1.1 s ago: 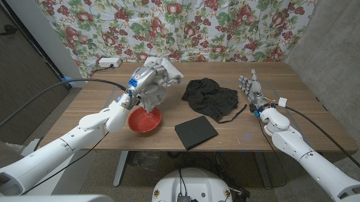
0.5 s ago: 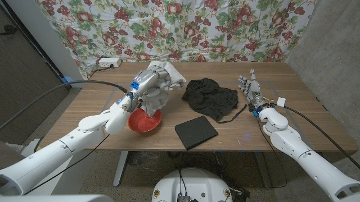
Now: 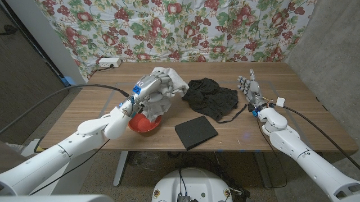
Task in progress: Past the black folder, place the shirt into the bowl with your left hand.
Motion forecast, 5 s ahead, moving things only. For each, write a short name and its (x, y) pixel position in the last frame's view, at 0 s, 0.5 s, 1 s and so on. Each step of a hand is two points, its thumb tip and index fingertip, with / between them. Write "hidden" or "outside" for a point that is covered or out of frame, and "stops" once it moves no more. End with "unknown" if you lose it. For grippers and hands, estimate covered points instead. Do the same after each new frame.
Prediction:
light grey shirt: (162, 92) (160, 95) (158, 98) (156, 101) (154, 103) (153, 105) (151, 106) (149, 108) (148, 110) (148, 113) (147, 115)
left robot hand: (167, 91)/(172, 86) (165, 95)/(170, 89) (163, 97)/(168, 92) (161, 100)/(166, 94) (160, 101)/(165, 96) (159, 103)/(164, 97) (157, 105)/(162, 99) (155, 107)/(160, 102) (153, 109)/(158, 104) (153, 112)/(158, 107) (153, 114)/(159, 108)
right robot hand: (251, 70)/(239, 77) (251, 70)/(238, 77) (250, 69)/(237, 77) (249, 69)/(237, 76) (248, 69)/(237, 76) (248, 69)/(236, 77) (247, 69)/(235, 77) (245, 68)/(234, 76) stops

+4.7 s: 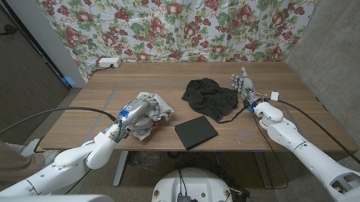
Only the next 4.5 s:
left robot hand: (153, 113)/(159, 108) (153, 115)/(159, 109) (153, 115)/(159, 108) (154, 114)/(160, 106) (154, 112)/(161, 103) (154, 110)/(161, 98) (155, 107)/(161, 93) (158, 101)/(162, 87) (160, 96)/(161, 81) (161, 91)/(160, 75)

